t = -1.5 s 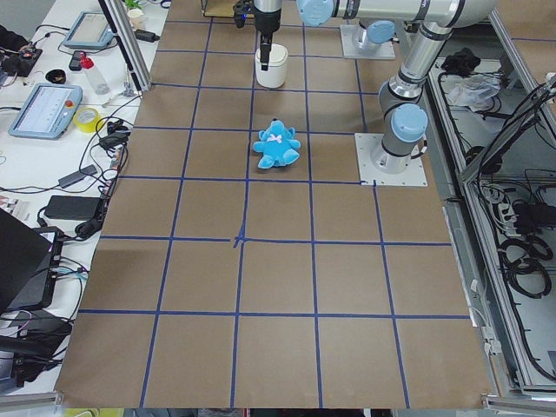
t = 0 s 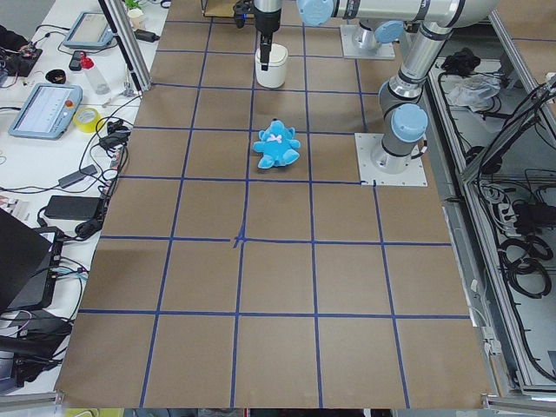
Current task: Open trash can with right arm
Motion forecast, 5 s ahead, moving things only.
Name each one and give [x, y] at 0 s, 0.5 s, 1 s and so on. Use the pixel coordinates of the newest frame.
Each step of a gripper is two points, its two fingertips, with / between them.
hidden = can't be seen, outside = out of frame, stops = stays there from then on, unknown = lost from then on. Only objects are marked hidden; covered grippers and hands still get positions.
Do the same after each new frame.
robot's right gripper: [265, 5]/outside [264, 15]/[264, 14] [267, 33]/[267, 33] [270, 41]/[270, 41] [275, 46]/[275, 46] [278, 49]/[278, 49] [276, 44]/[276, 44] [269, 21]/[269, 20] [262, 0]/outside outside outside

